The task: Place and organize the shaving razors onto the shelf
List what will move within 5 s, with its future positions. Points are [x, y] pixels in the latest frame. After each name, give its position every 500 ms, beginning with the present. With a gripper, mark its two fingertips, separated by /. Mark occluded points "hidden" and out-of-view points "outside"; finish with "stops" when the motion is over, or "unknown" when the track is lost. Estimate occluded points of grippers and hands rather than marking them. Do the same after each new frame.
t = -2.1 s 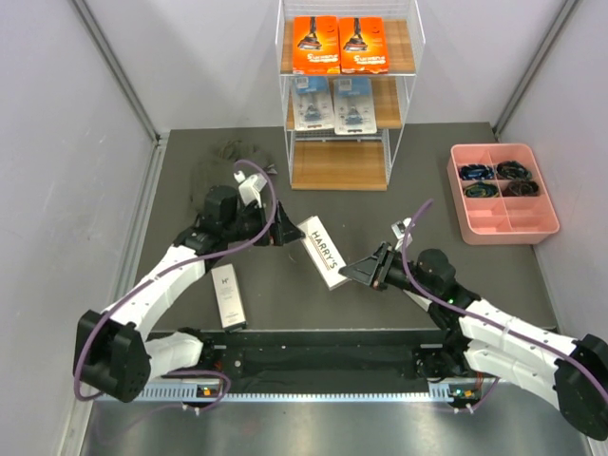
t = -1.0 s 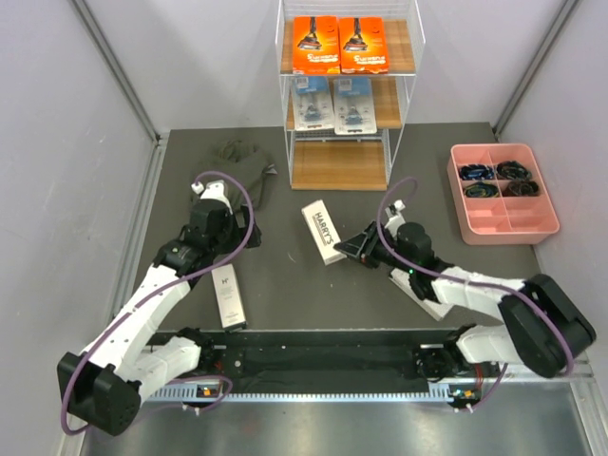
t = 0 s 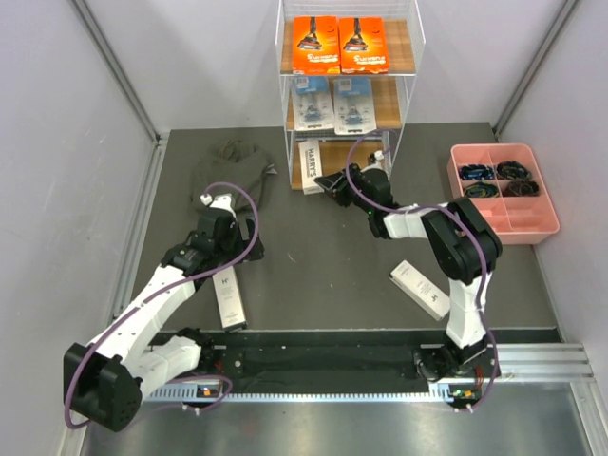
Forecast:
white Harry's razor box: [311, 167] [307, 162] [303, 157] [305, 163] stops
robot's left gripper: [231, 253]/[262, 248] [233, 255]/[263, 250] [234, 256]/[265, 251] [235, 256]/[265, 252] [236, 258]/[266, 253] [238, 258]/[268, 252] [230, 260]/[260, 253] [214, 270]/[246, 259] [210, 282]/[241, 270] [220, 291]/[246, 283] [228, 289]/[247, 284]
robot's right gripper: [318, 180]/[321, 185] [312, 174]/[315, 179] [306, 170]/[310, 175] [303, 169]/[313, 183] [306, 180]/[323, 197] [304, 188]/[324, 201] [303, 227]/[329, 233] [317, 266]/[345, 268] [321, 268]/[349, 270] stops

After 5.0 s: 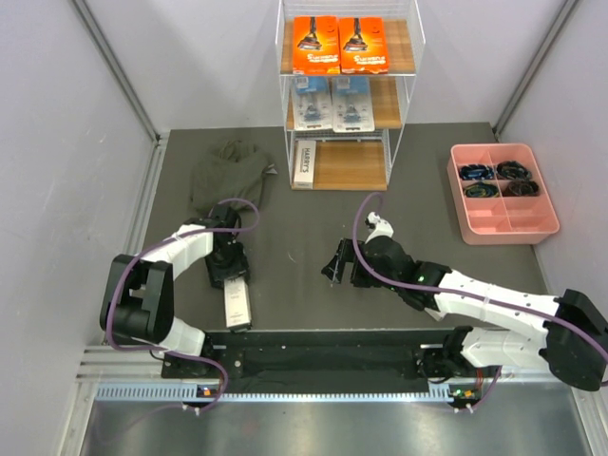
white razor box with black end: [237, 298] [252, 273] [278, 257] [282, 251] [282, 253] [285, 253] [287, 253] [295, 252] [324, 245] [338, 229] [339, 210]
robot's left gripper: [228, 289]/[247, 284] [242, 263]/[259, 255] [268, 251]/[279, 238] [275, 246]/[283, 231] [277, 248]/[285, 233] [278, 250]/[285, 234] [273, 248]/[285, 225] [245, 244]/[267, 225] [229, 252]/[255, 236] [229, 260]/[255, 244] [229, 262]/[256, 247]
robot's right gripper: [323, 270]/[351, 273] [321, 260]/[348, 262] [306, 272]/[334, 270] [294, 280]/[323, 276] [290, 278]/[313, 276] [296, 276]/[300, 275] [294, 274]/[298, 274] [305, 271]/[309, 271] [335, 268]/[337, 269] [346, 252]/[348, 254] [347, 229]/[349, 231]

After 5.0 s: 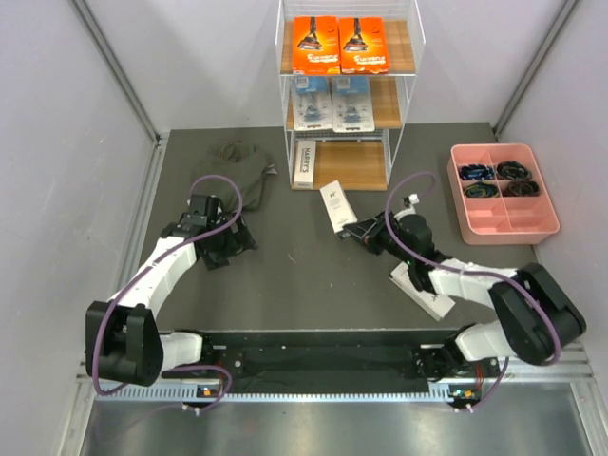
white razor box with black end: [339, 209] [333, 169] [333, 170] [328, 165] [324, 163] stops
robot's left gripper: [229, 262]/[256, 247] [229, 263]/[256, 249] [229, 264]/[256, 251] [229, 265]/[256, 251] [230, 266]/[257, 252] [231, 268]/[258, 255] [233, 270]/[260, 257] [234, 269]/[261, 255] [244, 276]/[268, 260] [282, 270]/[309, 264] [338, 245]/[363, 257]
robot's right gripper: [346, 226]/[348, 229] [338, 186]/[339, 189] [337, 185]/[338, 188] [331, 179]/[332, 182] [327, 179]/[328, 182] [324, 172]/[328, 188] [322, 174]/[328, 195] [327, 187]/[335, 208] [350, 206]/[371, 220] [394, 253]/[423, 266] [406, 265]/[432, 283]

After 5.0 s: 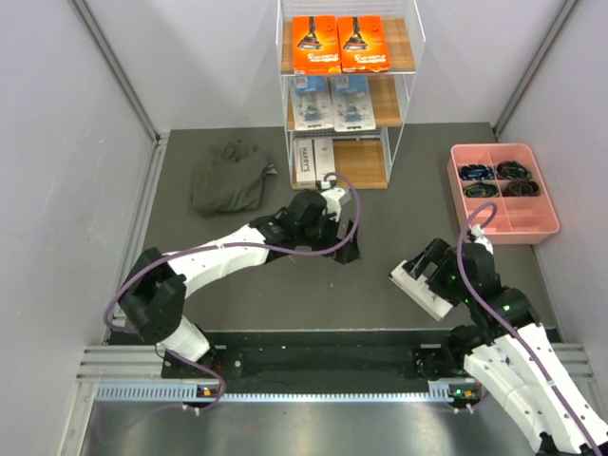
white razor box with H logo: [422, 290] [422, 290] [422, 290] [422, 290] [422, 290] [423, 291] [399, 292] [363, 273] [328, 249] [317, 246] [314, 243]
robot's left gripper: [335, 245]/[360, 256] [386, 255]/[393, 286] [415, 257]/[405, 288] [423, 273]/[406, 301] [428, 272]/[410, 299] [423, 280]/[411, 296] [401, 280]/[390, 296] [361, 261]/[354, 279] [325, 235]/[323, 256] [312, 234]/[311, 255] [307, 231]/[308, 252]
robot's right gripper: [406, 265]/[432, 283] [421, 256]/[438, 282] [433, 247]/[445, 273] [438, 246]/[449, 273] [437, 246]/[449, 272] [437, 248]/[448, 274] [438, 245]/[450, 270] [415, 239]/[431, 259] [366, 244]/[383, 257] [332, 245]/[346, 255] [335, 246]/[340, 250]

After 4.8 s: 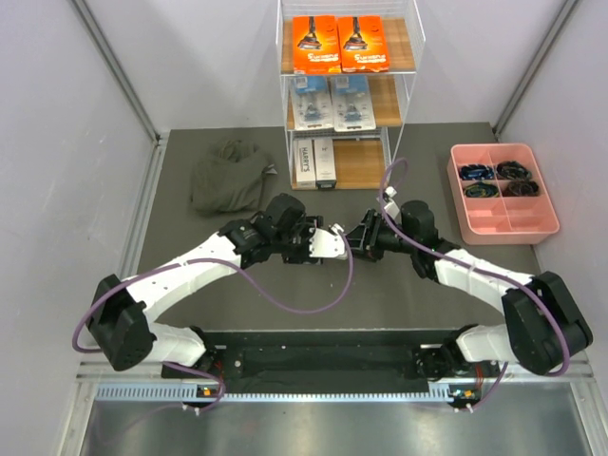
white razor box with H logo: [314, 243] [313, 242] [313, 242] [313, 241] [313, 241] [319, 242] [326, 236] [343, 217] [359, 187] [363, 174] [357, 167]
robot's left gripper: [308, 231]/[308, 252] [305, 221]/[307, 255] [300, 215]/[307, 249] [305, 203]/[315, 239] [252, 170]/[274, 172] [231, 187]/[229, 166] [223, 176]/[226, 159] [223, 187]/[227, 169] [223, 194]/[227, 175] [226, 196]/[230, 177] [226, 199]/[230, 181]
robot's right gripper: [334, 245]/[340, 250] [335, 246]/[338, 249] [336, 244]/[339, 247] [336, 245]/[340, 248] [338, 245]/[341, 249] [342, 247]/[346, 250] [349, 242]/[352, 245] [363, 225]/[366, 230] [377, 199]/[380, 205] [373, 180]/[376, 186] [365, 178]/[367, 185]

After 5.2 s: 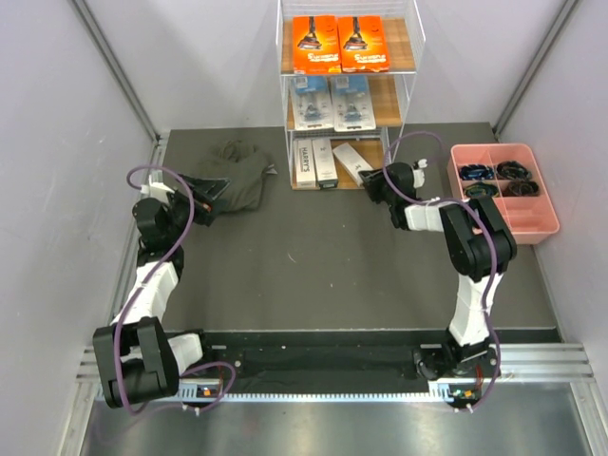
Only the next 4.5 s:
white razor box with H logo: [354, 164] [347, 165] [340, 166] stops
robot's left gripper: [225, 198]/[230, 180] [226, 202]/[230, 183] [226, 200]/[229, 182] [226, 202]/[230, 184] [227, 205]/[231, 186] [227, 207]/[231, 188] [229, 209]/[235, 192] [229, 207]/[239, 193] [226, 213]/[250, 206] [229, 228]/[257, 223]
robot's right gripper: [362, 174]/[364, 180] [349, 177]/[352, 183] [334, 186]/[337, 192] [333, 181]/[335, 187] [324, 175]/[331, 195] [327, 181]/[336, 203] [317, 173]/[329, 193] [349, 204]/[374, 217] [398, 239]/[429, 252] [412, 254]/[444, 268]

